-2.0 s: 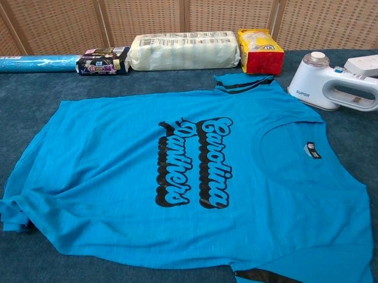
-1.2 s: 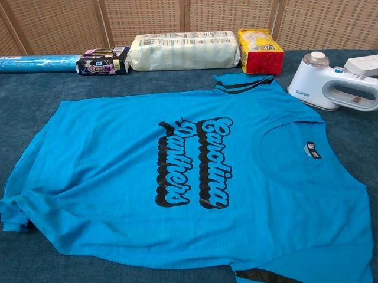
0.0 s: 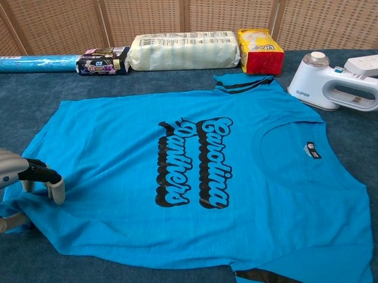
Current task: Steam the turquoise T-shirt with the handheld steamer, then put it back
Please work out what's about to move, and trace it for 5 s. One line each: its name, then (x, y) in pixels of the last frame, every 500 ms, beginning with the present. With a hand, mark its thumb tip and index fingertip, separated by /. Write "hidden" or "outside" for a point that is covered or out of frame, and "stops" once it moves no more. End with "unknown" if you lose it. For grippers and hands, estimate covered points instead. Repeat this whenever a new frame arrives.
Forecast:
left robot hand: (28, 218)/(60, 202) (32, 210)/(51, 206) (34, 183)/(49, 182) (44, 170)/(58, 168) (52, 174)/(66, 172) (53, 179)/(66, 177) (53, 181)/(66, 179) (51, 177)/(64, 175) (51, 178)/(65, 176) (49, 178)/(63, 177) (42, 180)/(56, 178)
right robot hand: outside outside outside outside outside (356, 86)/(358, 47) (350, 90)/(352, 53) (348, 91)/(349, 61) (356, 91)/(357, 68) (351, 90)/(353, 72) (341, 87)/(346, 70)

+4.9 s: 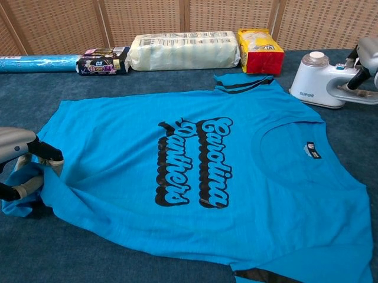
white handheld steamer: (333, 82) (329, 80) (329, 72) (334, 61) (330, 65) (303, 87) (270, 106) (262, 109) (246, 110) (229, 111) (235, 121)
right robot hand: (341, 87)/(346, 71) (335, 84)/(343, 68) (338, 75)/(346, 60) (343, 65)/(355, 49) (340, 71)/(354, 53) (309, 93)/(319, 73) (278, 110)/(285, 91) (269, 115)/(275, 96) (253, 116)/(259, 97) (237, 116)/(243, 97) (243, 126)/(248, 106)

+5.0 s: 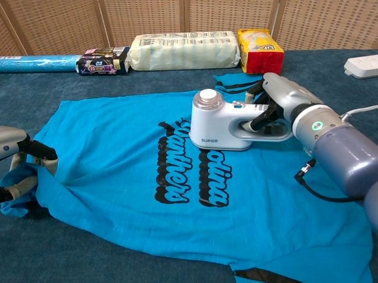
white handheld steamer: (235, 121) (246, 123) (243, 120) (227, 122) (244, 120) (258, 117) (235, 119) (227, 131) (240, 145) (244, 143) (247, 134)
right robot hand: (243, 126)/(248, 106) (254, 130)/(260, 110) (252, 125)/(256, 106) (235, 126)/(238, 107) (252, 125)/(258, 106) (266, 123)/(272, 104) (243, 124)/(248, 104) (236, 134)/(240, 113) (249, 149)/(252, 125) (252, 145)/(255, 122) (255, 133)/(257, 111)

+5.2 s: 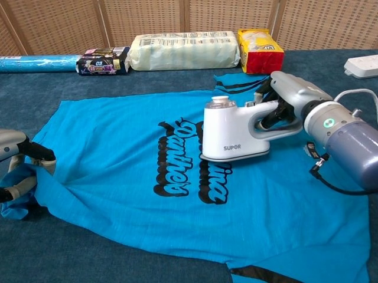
white handheld steamer: (248, 129) (255, 122) (254, 128) (258, 119) (263, 115) (267, 127) (274, 133) (274, 106) (272, 115) (272, 125) (279, 137)
right robot hand: (257, 126)/(258, 104) (264, 120)/(268, 98) (264, 130)/(268, 108) (267, 120)/(272, 99) (272, 117)/(277, 96) (276, 129)/(280, 108) (283, 134)/(286, 110) (283, 110)/(288, 87) (281, 117)/(286, 97) (282, 129)/(286, 109) (288, 139)/(292, 116)

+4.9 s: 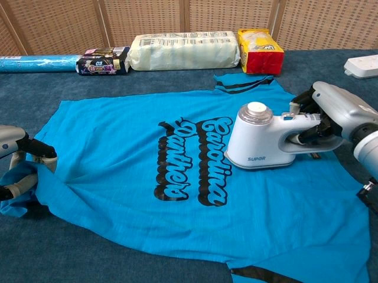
white handheld steamer: (281, 136) (270, 139) (239, 152) (242, 150) (255, 146) (234, 148) (244, 147) (269, 140) (237, 146) (249, 142) (289, 129)
right robot hand: (289, 139)/(294, 116) (281, 140)/(284, 116) (249, 150)/(251, 125) (252, 152)/(255, 129) (265, 149)/(267, 127) (244, 149)/(245, 126) (253, 148)/(254, 127) (278, 145)/(278, 126) (247, 147)/(247, 127) (260, 146)/(259, 126) (298, 132)/(298, 113)

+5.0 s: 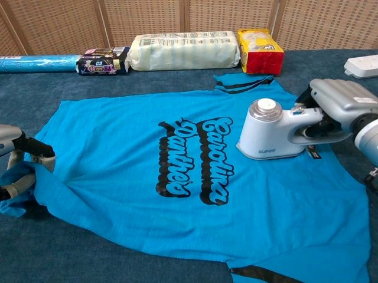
white handheld steamer: (289, 129) (320, 84) (322, 71) (319, 74) (318, 81) (317, 82) (321, 85) (321, 84) (325, 84) stops
left robot hand: (35, 177)/(50, 175) (34, 179)/(49, 176) (34, 185)/(49, 182) (33, 188)/(47, 185) (30, 187)/(44, 183) (28, 185)/(43, 181) (31, 183)/(45, 180) (32, 183)/(46, 179) (32, 183)/(47, 179) (32, 183)/(47, 179) (26, 191)/(39, 187)
right robot hand: (298, 132)/(298, 113) (328, 88)/(335, 69) (330, 76)/(339, 60) (327, 78)/(335, 60) (325, 85)/(333, 59) (325, 87)/(333, 48) (329, 92)/(337, 50) (331, 88)/(339, 45) (333, 90)/(342, 47) (335, 94)/(344, 47) (330, 95)/(333, 46)

